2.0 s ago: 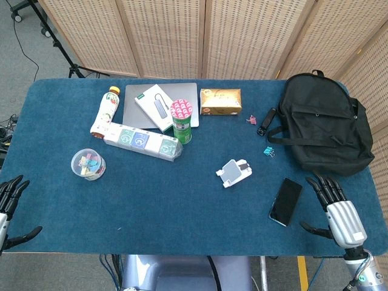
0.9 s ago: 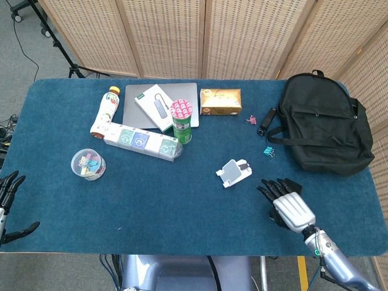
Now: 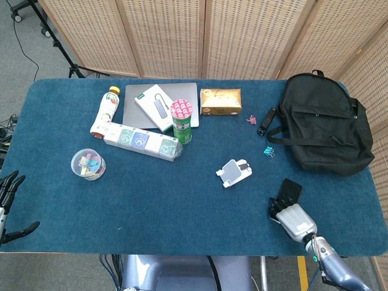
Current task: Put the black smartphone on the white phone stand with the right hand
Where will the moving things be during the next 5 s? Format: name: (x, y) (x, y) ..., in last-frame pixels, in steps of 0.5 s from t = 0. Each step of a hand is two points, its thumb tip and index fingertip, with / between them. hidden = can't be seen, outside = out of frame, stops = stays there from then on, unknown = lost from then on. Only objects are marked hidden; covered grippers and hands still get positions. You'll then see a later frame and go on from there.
black smartphone: (286, 202) (295, 203) (315, 201) (323, 192) (324, 192) (324, 192) (324, 192) (324, 192) (324, 192) (324, 192) (327, 190)
right robot hand: (272, 217)/(270, 201) (283, 218)/(283, 208) (308, 221)/(310, 210) (331, 220)/(331, 201) (335, 231)/(328, 190) (318, 219)/(317, 180) (307, 214)/(313, 178) (308, 210)/(313, 178) (313, 206)/(318, 178) (315, 204)/(319, 178) (318, 202)/(322, 176)

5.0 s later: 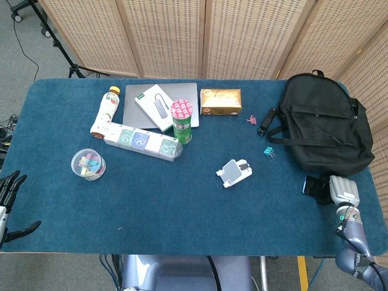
black smartphone: (327, 190) (329, 192) (315, 177) (286, 152) (258, 149) (244, 156) (241, 159) (239, 162) (236, 164) (233, 166) (231, 168)
right robot hand: (318, 202)/(322, 176) (319, 204)/(323, 178) (307, 192)/(306, 162) (285, 170)/(271, 140) (256, 167)/(239, 143) (250, 172)/(236, 145) (247, 174)/(238, 149) (245, 176)/(239, 153) (243, 177)/(236, 155) (240, 178)/(233, 158) (239, 180)/(232, 160)

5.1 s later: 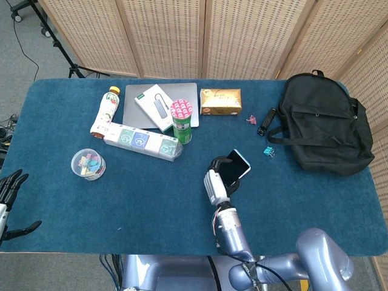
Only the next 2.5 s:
right robot hand: (238, 181)/(232, 161) (239, 180)/(231, 161) (239, 181)/(230, 162) (240, 183)/(222, 155) (242, 182)/(220, 150) (265, 178)/(246, 147)

